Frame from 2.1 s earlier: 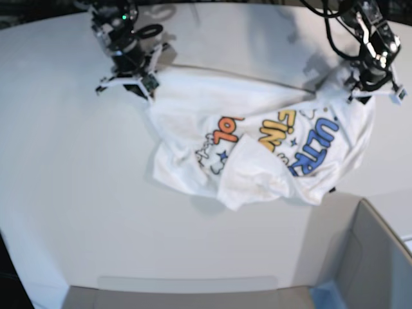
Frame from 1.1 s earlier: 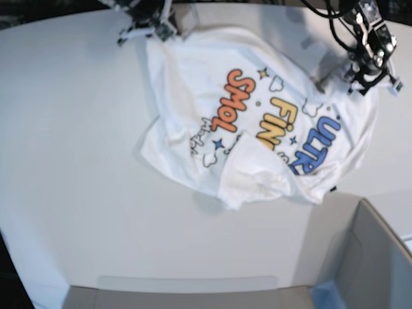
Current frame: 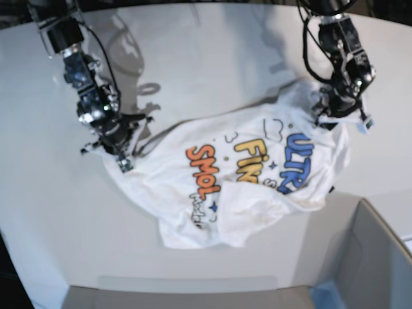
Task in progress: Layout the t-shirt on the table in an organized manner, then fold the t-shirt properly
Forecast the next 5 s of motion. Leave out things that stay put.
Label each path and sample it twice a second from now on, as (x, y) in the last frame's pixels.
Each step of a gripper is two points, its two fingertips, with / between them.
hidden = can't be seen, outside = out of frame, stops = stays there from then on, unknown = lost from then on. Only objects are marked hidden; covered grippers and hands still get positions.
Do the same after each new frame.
white printed t-shirt: (235, 164) (236, 155) (236, 152) (236, 151) (235, 153) (241, 156) (254, 174) (239, 209) (238, 200) (236, 189) (229, 213)
robot's left gripper: (330, 108)/(316, 120) (336, 92)/(323, 103) (359, 84)/(346, 96) (344, 76)/(330, 88) (335, 81)/(328, 86) (340, 119)/(339, 119) (370, 149)/(370, 150) (399, 177)/(398, 177) (401, 167)/(401, 168) (369, 147)/(369, 148) (308, 192)/(308, 193)
robot's right gripper: (126, 153)/(125, 154) (136, 112)/(135, 113) (132, 106)/(131, 107) (129, 107)/(128, 107) (127, 107)/(126, 108) (140, 164)/(140, 164) (127, 223)/(126, 223) (97, 281)/(95, 281) (97, 280)/(96, 280) (109, 229)/(107, 230) (113, 200)/(112, 201)

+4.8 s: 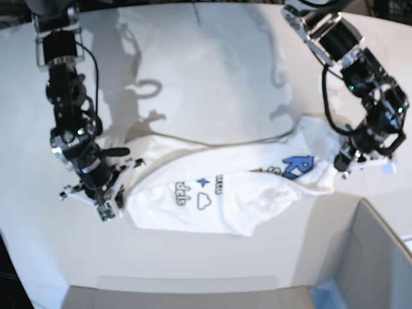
white printed t-shirt: (236, 181) (220, 261) (232, 207) (242, 173) (245, 159) (244, 211) (244, 252) (221, 206) (232, 239) (239, 272) (228, 264)
robot's left gripper: (334, 169)/(333, 169) (345, 305)/(344, 306) (345, 189)/(344, 190) (331, 129)/(331, 129) (332, 96)/(332, 96) (298, 203)/(298, 204) (356, 240)/(356, 240) (342, 185)/(342, 185) (343, 217)/(342, 217) (394, 296)/(393, 297) (393, 306)/(392, 307)
robot's right gripper: (115, 206)/(114, 206) outside (77, 242)/(76, 242) (78, 183)/(77, 183) (83, 146)/(82, 146) (113, 205)/(112, 205) (71, 287)/(70, 287) (84, 229)/(83, 229) (108, 226)/(107, 226) outside outside

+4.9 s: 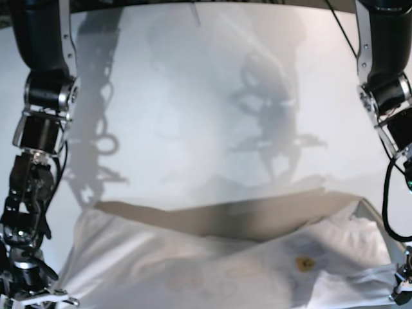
white printed t-shirt: (229, 266) (223, 256) (213, 264) (223, 251) (224, 200) (221, 167) (217, 149) (215, 156) (210, 165) (208, 169) (207, 170)
robot's left gripper: (391, 304)/(391, 304) outside outside (372, 227)/(372, 228) (334, 138)/(334, 138) (346, 94)/(345, 94) (343, 74)/(343, 74) (347, 97)/(346, 97) (345, 128)/(344, 129) (344, 150)/(343, 151) (334, 171)/(334, 172)
robot's right gripper: outside outside outside (66, 277)/(65, 276) (87, 182)/(86, 182) (74, 144)/(73, 144) (71, 109)/(71, 109) (68, 124)/(68, 124) (68, 141)/(67, 140) (69, 145)/(68, 144) (69, 146)/(68, 146)

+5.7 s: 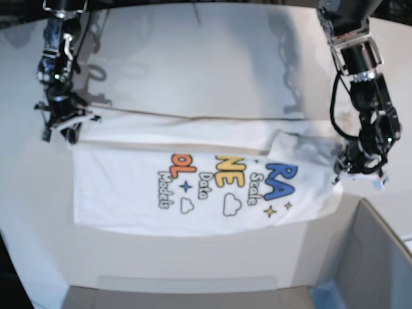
white printed t-shirt: (205, 172) (204, 173) (204, 174) (203, 174) (203, 174) (203, 174) (203, 174) (203, 174) (203, 166) (202, 145) (202, 121)
robot's left gripper: (333, 175)/(333, 176) (327, 186)/(326, 186) (331, 184)/(325, 189) (334, 196)/(328, 201) (348, 161)/(341, 165) (347, 156)/(340, 160) (341, 131)/(330, 140) (332, 142)/(321, 149) (331, 138)/(329, 139) (339, 103)/(338, 104) (339, 74)/(337, 75)
robot's right gripper: (69, 142)/(68, 141) (68, 145)/(68, 144) (67, 153)/(64, 152) (65, 168)/(51, 164) (62, 124)/(53, 116) (67, 132)/(60, 124) (62, 130)/(55, 122) (64, 132)/(57, 125) (64, 123)/(63, 122) (62, 91)/(62, 91) (49, 72)/(49, 72)

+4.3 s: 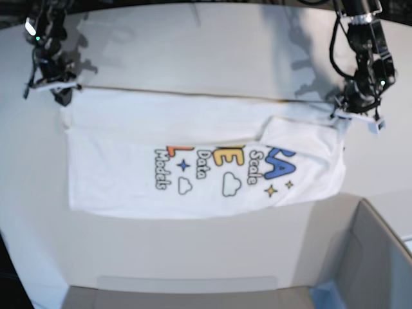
white printed t-shirt: (203, 154) (202, 131) (202, 117) (202, 117) (202, 117) (202, 117) (202, 118) (202, 119) (198, 111) stops
robot's left gripper: (333, 115)/(332, 116) (341, 87)/(339, 88) (343, 77)/(336, 80) (345, 76)/(333, 81) (355, 138)/(343, 144) (310, 154)/(294, 151) (309, 153)/(299, 151) (310, 159)/(309, 159) (293, 103)/(292, 102) (292, 94)/(290, 94) (284, 110)/(272, 107)
robot's right gripper: (62, 104)/(61, 103) (55, 76)/(54, 76) (52, 74)/(47, 70) (41, 84)/(31, 76) (46, 131)/(34, 125) (116, 135)/(100, 134) (118, 136)/(102, 135) (119, 124)/(104, 123) (121, 124)/(107, 122) (121, 125)/(107, 123) (120, 127)/(106, 125)

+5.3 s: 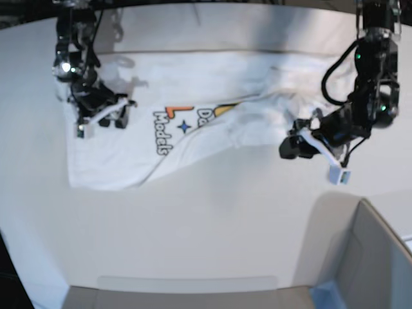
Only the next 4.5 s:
white printed t-shirt: (196, 109) (196, 109) (196, 109) (196, 109) (208, 120) (212, 125) stops
robot's left gripper: (290, 147)/(275, 144) (299, 141)/(283, 138) (295, 135)/(279, 132) (282, 130)/(281, 130) (319, 187)/(318, 187) (327, 198)/(326, 198) (326, 194)/(325, 194) (325, 193)/(324, 193) (314, 193)/(313, 193) (315, 193)/(314, 193)
robot's right gripper: (120, 128)/(106, 125) (120, 126)/(106, 123) (120, 126)/(106, 124) (119, 126)/(105, 123) (119, 134)/(104, 132) (68, 197)/(53, 192) (69, 178)/(56, 172) (78, 184)/(65, 180) (81, 190)/(67, 186) (86, 182)/(75, 179)

